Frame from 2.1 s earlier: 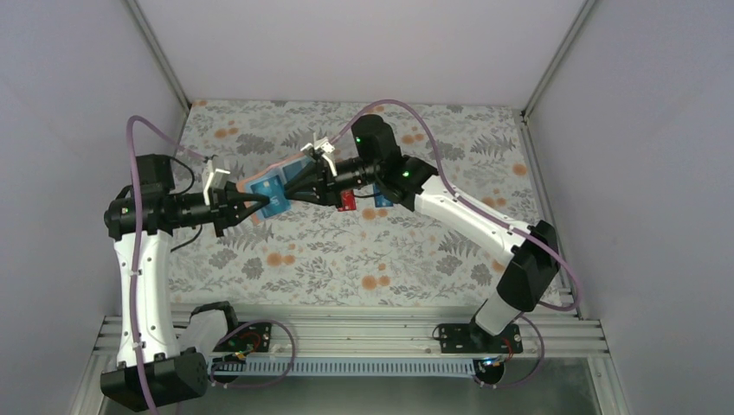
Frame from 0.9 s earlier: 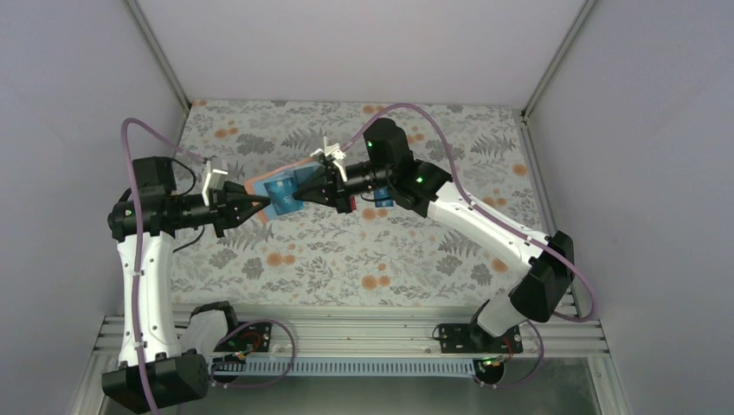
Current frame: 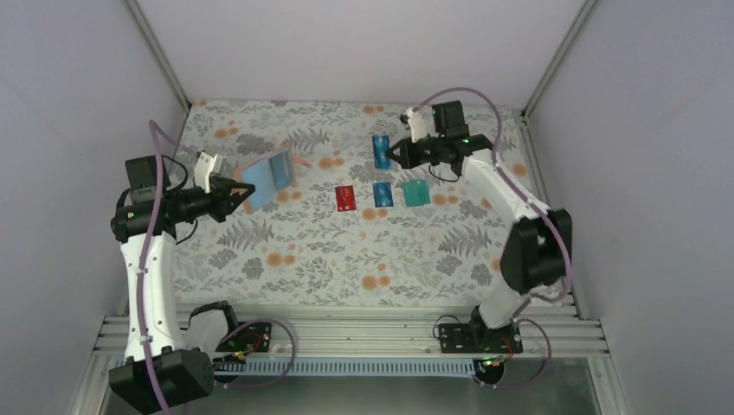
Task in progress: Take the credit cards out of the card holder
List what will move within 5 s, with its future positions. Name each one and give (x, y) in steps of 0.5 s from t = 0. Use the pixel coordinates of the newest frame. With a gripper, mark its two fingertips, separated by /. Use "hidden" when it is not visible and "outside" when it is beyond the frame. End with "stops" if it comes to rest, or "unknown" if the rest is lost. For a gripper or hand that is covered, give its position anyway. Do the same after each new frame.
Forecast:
orange card holder with blue sleeves: (266, 177) (266, 175) (266, 175) (266, 175) (274, 180) (281, 185) (277, 183) stops
blue credit card: (381, 151) (384, 192) stops
robot's left gripper: (251, 186)/(253, 187) (248, 184)/(251, 186) (248, 185)/(251, 186) (248, 185)/(250, 186) (258, 190)/(260, 191) (260, 194)/(261, 197) (259, 193)/(260, 195) (259, 193)/(259, 195) (257, 190)/(261, 200) (259, 196)/(260, 200) (256, 192)/(257, 194)
robot's right gripper: (385, 153)/(386, 153) (391, 191)/(391, 191) (393, 192)/(393, 192) (390, 188)/(400, 190) (339, 175)/(346, 151) (314, 183)/(323, 157) (289, 198)/(295, 172) (276, 190)/(282, 171) (279, 180)/(280, 178) (282, 179)/(282, 178) (286, 188)/(289, 178)

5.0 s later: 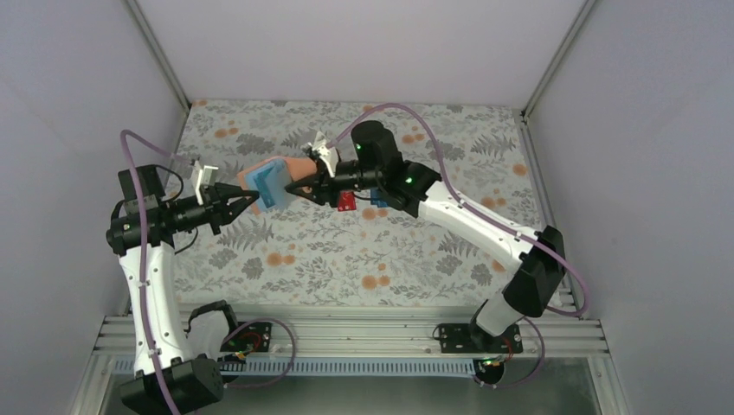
orange card holder with blue sleeves: (275, 181) (265, 181) (270, 178) (274, 177) (278, 181) (281, 184) (277, 182) (269, 179) (265, 178) (265, 180) (274, 197)
blue credit card: (266, 187) (259, 182) (258, 181) (264, 183) (270, 188) (274, 190) (319, 165) (371, 164) (384, 194) stops
robot's right gripper: (288, 187)/(292, 175) (276, 206)/(284, 181) (242, 209)/(248, 195) (283, 182)/(287, 172) (281, 189)/(281, 188) (289, 192)/(289, 191) (316, 170)/(316, 169) (385, 173)/(386, 173) (393, 194)/(393, 194) (393, 188)/(402, 190) (401, 157)/(413, 157)

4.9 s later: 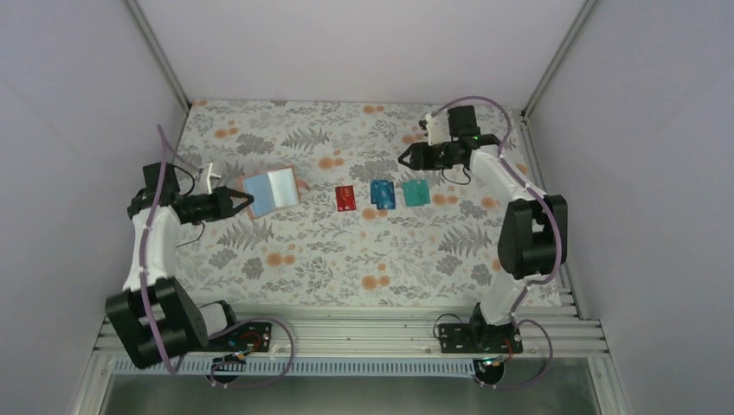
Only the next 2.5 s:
orange card holder with blue sleeves: (271, 191) (284, 214) stops
robot's left gripper: (251, 198)/(252, 198) (255, 211)/(270, 203) (211, 166)/(244, 166) (208, 176)/(243, 174) (218, 179)/(253, 180) (224, 174)/(261, 178)
robot's right gripper: (400, 160)/(411, 161) (404, 152)/(426, 152) (441, 136)/(475, 133) (462, 166)/(499, 168) (460, 188)/(495, 189) (450, 175)/(483, 172)

